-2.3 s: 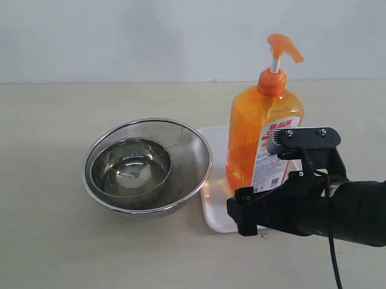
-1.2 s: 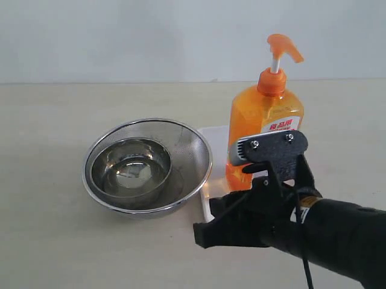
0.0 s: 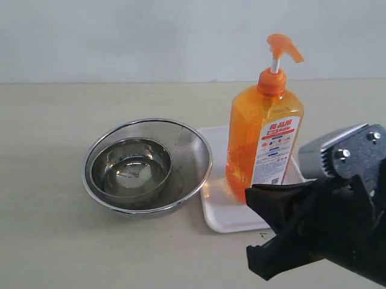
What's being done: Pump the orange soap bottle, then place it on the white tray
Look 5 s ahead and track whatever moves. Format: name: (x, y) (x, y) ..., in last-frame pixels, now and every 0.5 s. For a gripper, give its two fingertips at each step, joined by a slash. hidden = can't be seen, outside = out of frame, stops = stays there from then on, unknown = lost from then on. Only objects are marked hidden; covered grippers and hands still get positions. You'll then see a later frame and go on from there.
robot's left gripper: outside outside (36, 85)/(39, 84) (126, 76)/(128, 77) (168, 83)/(169, 85) (188, 94)/(189, 95) (197, 89)/(199, 91) (220, 93)/(221, 95) (232, 98)/(233, 100) (227, 109)/(228, 110) (232, 113)/(233, 115)
robot's right gripper: (249, 195)/(249, 195) (271, 177)/(271, 177) (272, 173)/(273, 173) (297, 162)/(297, 161) (322, 134)/(322, 134) (309, 129)/(309, 129) (307, 124)/(307, 124) (305, 127)/(305, 127) (304, 128)/(304, 128) (300, 134)/(300, 134) (300, 126)/(300, 126)

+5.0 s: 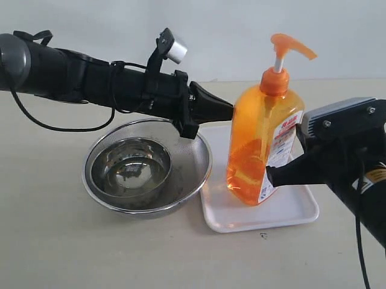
orange soap pump bottle: (264, 133) (259, 129) (254, 124) stops
robot's left gripper: (232, 113)/(233, 115) (237, 124)/(237, 125) (232, 123)/(233, 124) (231, 122)/(232, 123) (231, 122)/(232, 123) (214, 107)/(215, 108) (188, 85)/(189, 86) (172, 104)/(174, 105) (157, 101)/(159, 103) (157, 100)/(158, 102) (76, 23)/(79, 26)
robot's right gripper: (300, 126)/(300, 126) (288, 115)/(288, 115) (277, 102)/(277, 102) (278, 109)/(278, 109) (283, 110)/(283, 110) (305, 108)/(305, 108) (351, 90)/(351, 90) (371, 103)/(371, 103) (352, 130)/(352, 130) stops

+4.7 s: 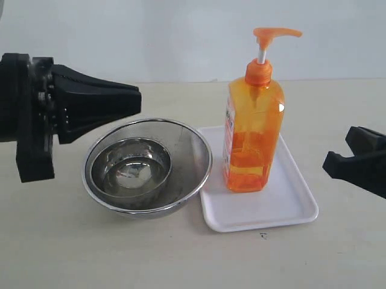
robot's left gripper: (147, 91)/(148, 93) (7, 7)/(10, 9) outside outside outside outside outside stops
robot's right gripper: (352, 131)/(352, 131) (352, 131)/(352, 131) (352, 131)/(352, 131) (352, 131)/(352, 131) (352, 131)/(352, 131) (352, 131)/(352, 131) (352, 131)/(352, 131) (352, 131)/(352, 131) (352, 132)/(352, 132) outside outside

